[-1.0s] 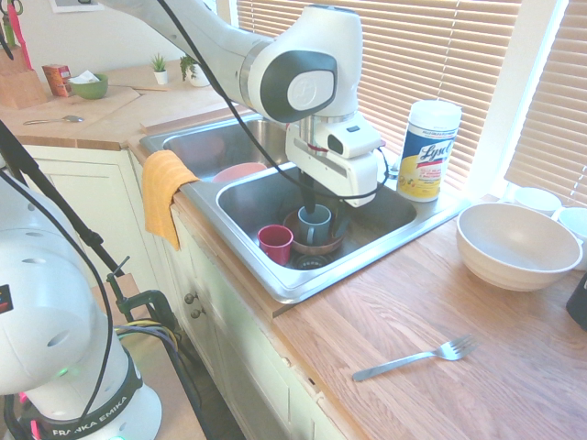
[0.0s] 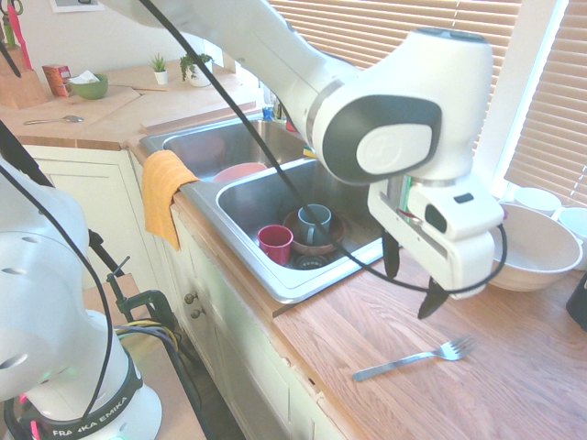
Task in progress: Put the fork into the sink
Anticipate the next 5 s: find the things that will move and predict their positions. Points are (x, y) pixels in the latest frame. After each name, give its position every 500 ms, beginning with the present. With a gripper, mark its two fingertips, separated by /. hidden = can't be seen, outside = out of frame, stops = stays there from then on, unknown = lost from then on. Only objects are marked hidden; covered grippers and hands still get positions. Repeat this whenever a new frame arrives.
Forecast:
silver fork: (418, 358) (418, 358) (418, 358) (418, 354) (418, 350) (412, 338) (382, 297) (352, 255) (331, 244) hidden hidden
gripper: (425, 311)/(393, 274) (432, 367)/(402, 323) (432, 368)/(403, 324) (427, 361)/(408, 332) (424, 354)/(414, 338) (430, 336)/(430, 335) (394, 189)/(394, 189) (353, 204)/(353, 204) (339, 239)/(339, 239) (337, 264)/(337, 264) (339, 262)/(339, 262)

